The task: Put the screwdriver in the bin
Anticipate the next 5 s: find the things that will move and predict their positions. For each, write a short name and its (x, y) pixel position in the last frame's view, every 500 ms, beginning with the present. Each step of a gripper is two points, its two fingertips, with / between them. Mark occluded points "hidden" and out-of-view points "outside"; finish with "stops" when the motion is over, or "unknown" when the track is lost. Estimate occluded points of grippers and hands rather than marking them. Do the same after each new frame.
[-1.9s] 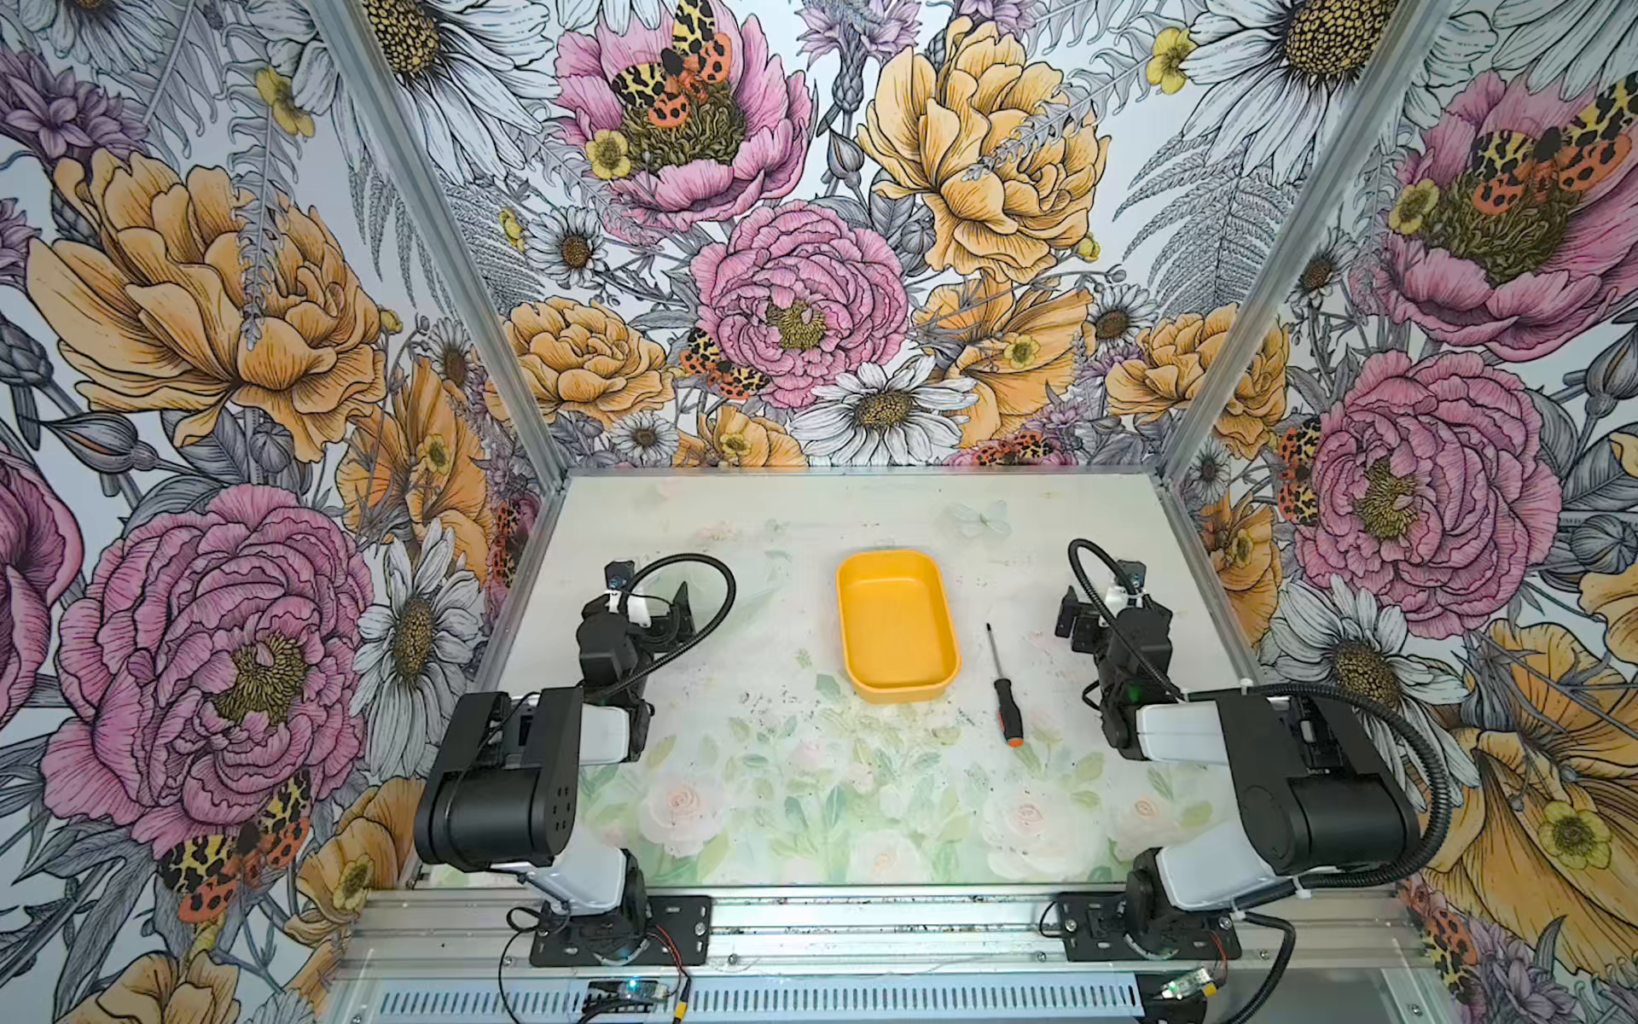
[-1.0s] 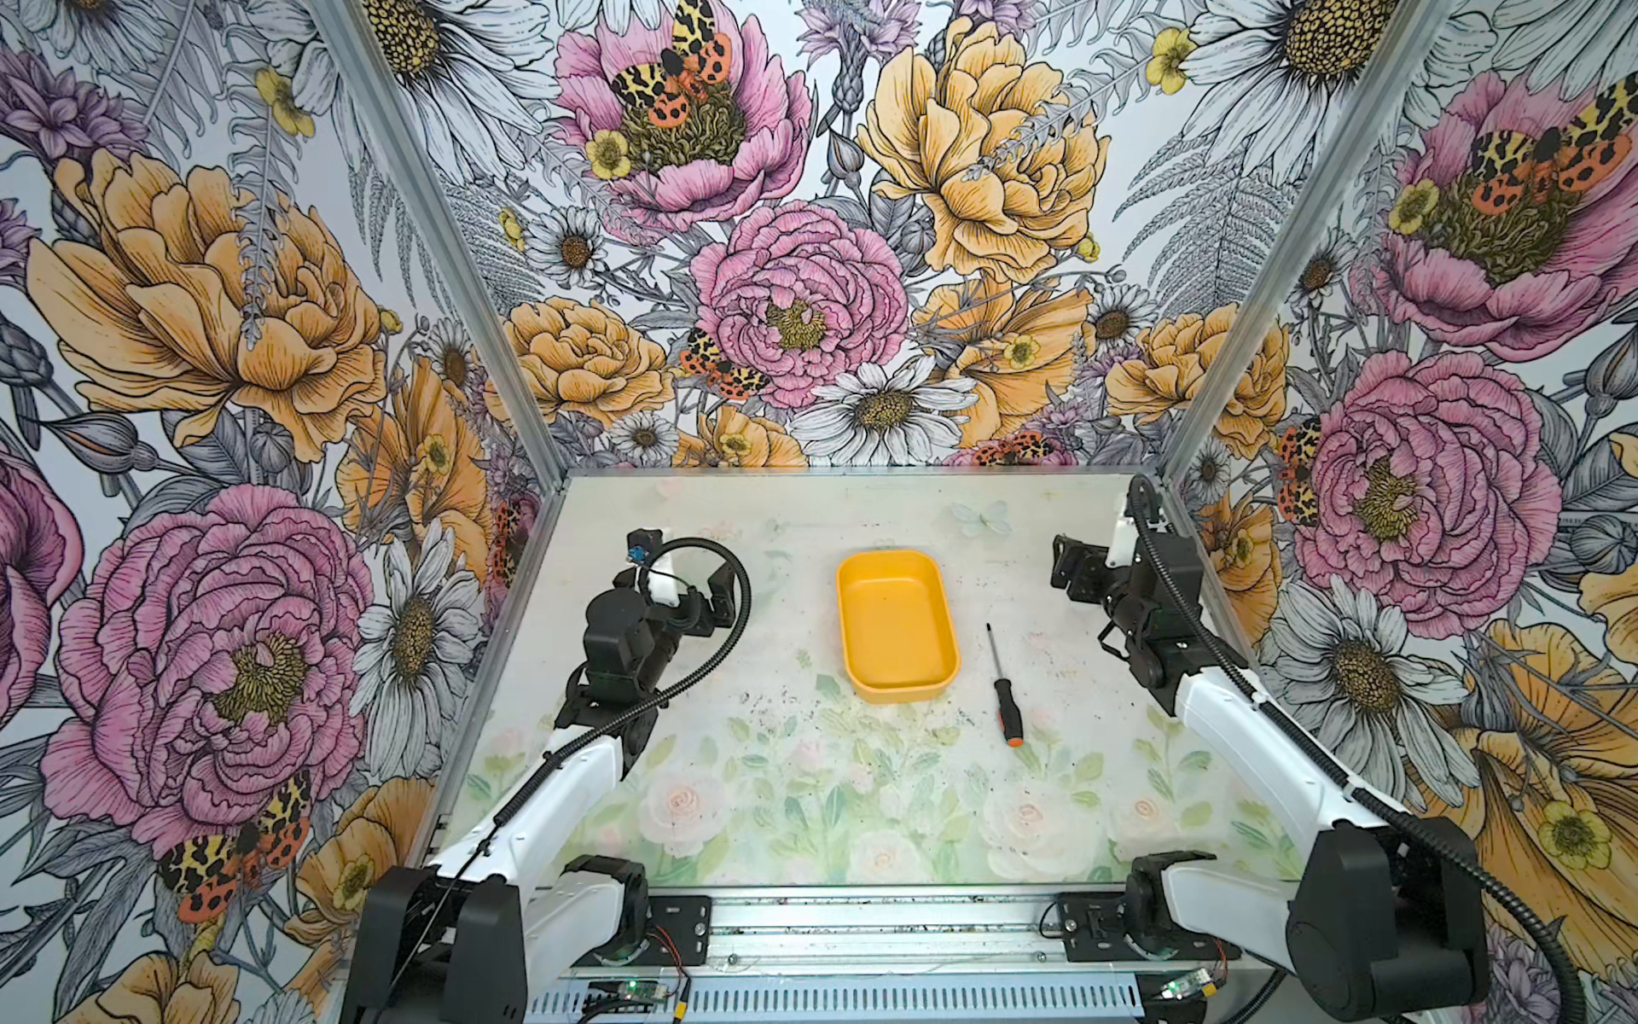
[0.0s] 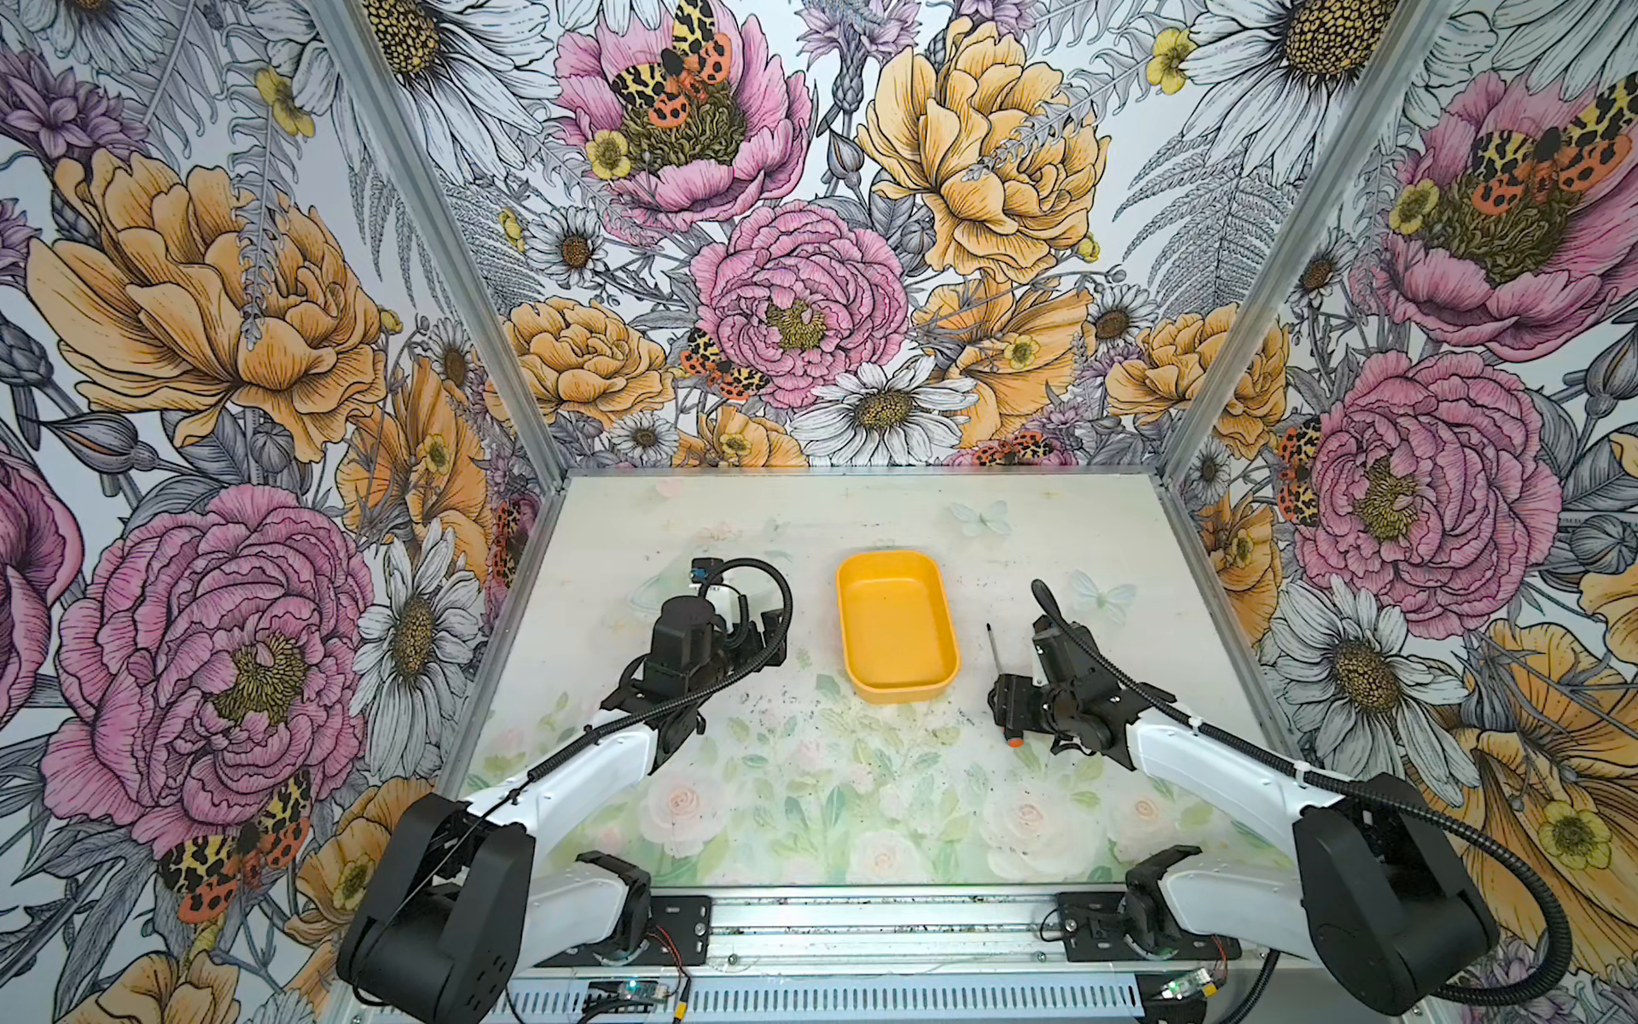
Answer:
black-handled screwdriver: (1003, 691) (1003, 691) (1006, 691) (1015, 673) (983, 575) (916, 596) (906, 612) (906, 624) (905, 633) stops
right gripper: (990, 701)/(1031, 689) (993, 706)/(1027, 698) (997, 707)/(1022, 701) (1007, 689)/(1030, 684) (973, 600)/(996, 594) (908, 617)/(931, 612) (896, 634)/(919, 630) (893, 647)/(916, 645) (890, 653)/(913, 653) stops

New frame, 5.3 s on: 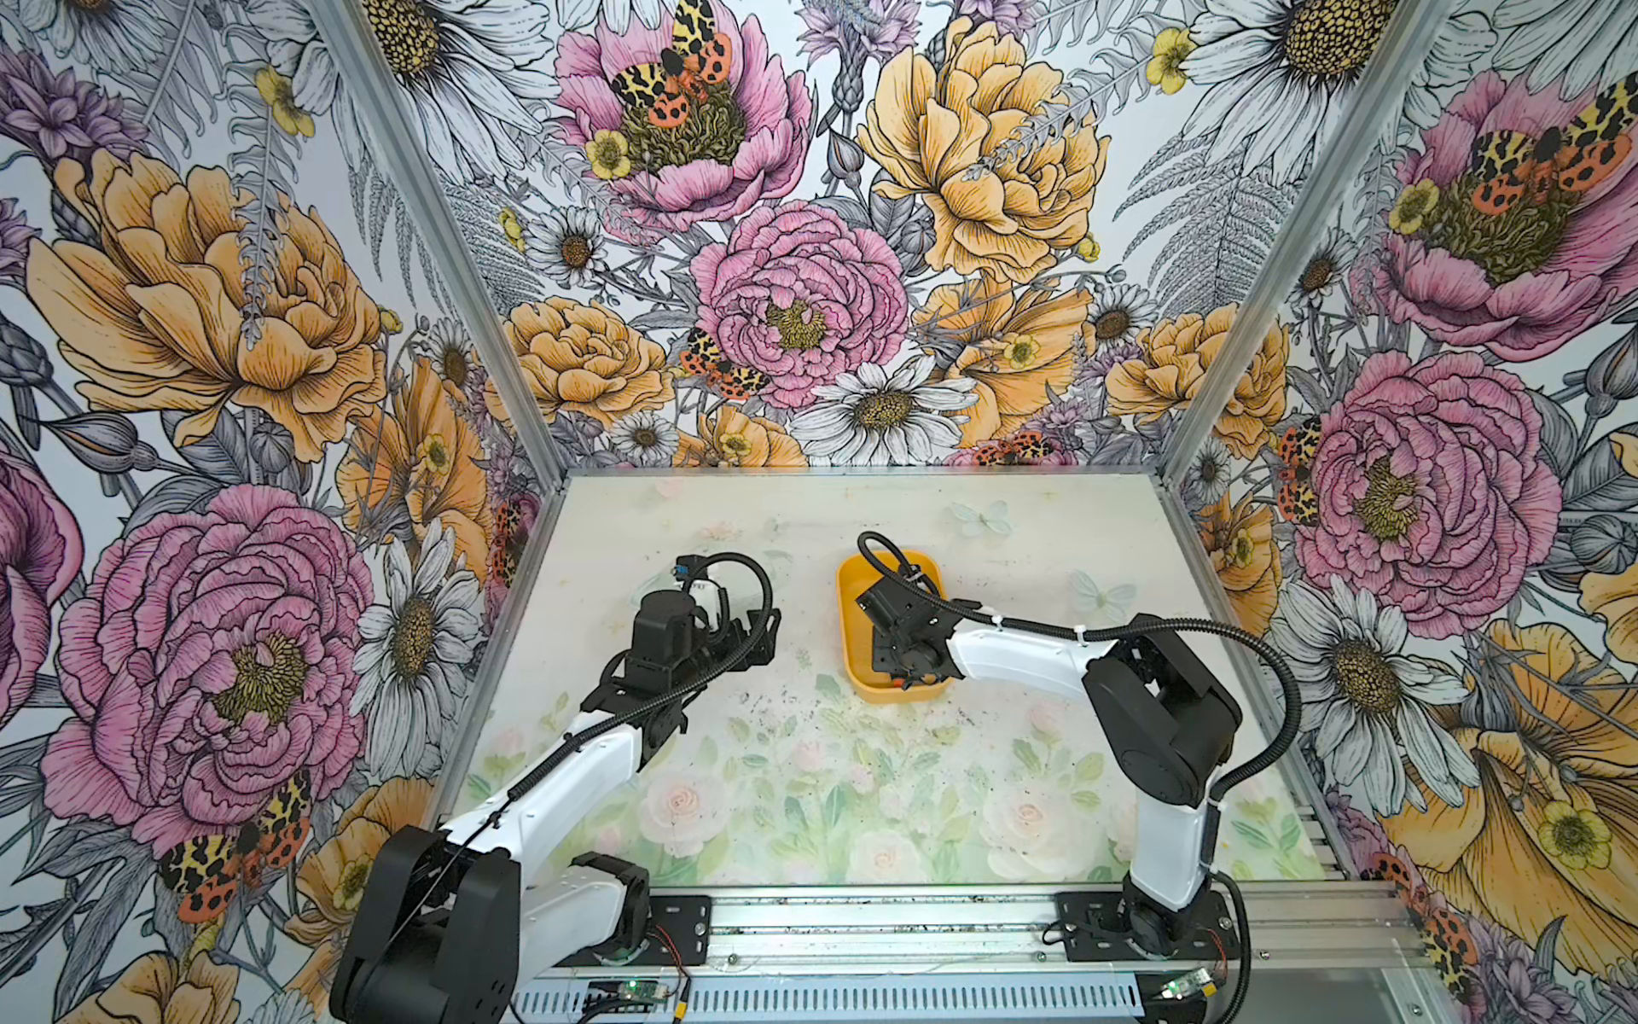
left gripper: (722, 591)/(778, 612) (721, 592)/(777, 612) (717, 592)/(773, 610) (710, 583)/(765, 597) (686, 575)/(741, 582) (642, 579)/(701, 579) (640, 576)/(699, 576) stops
right gripper: (878, 655)/(916, 655) (889, 639)/(930, 636) (953, 611)/(996, 606) (1046, 596)/(1094, 592) (1067, 602)/(1120, 599) (1067, 609)/(1124, 607) (1077, 602)/(1131, 599) stops

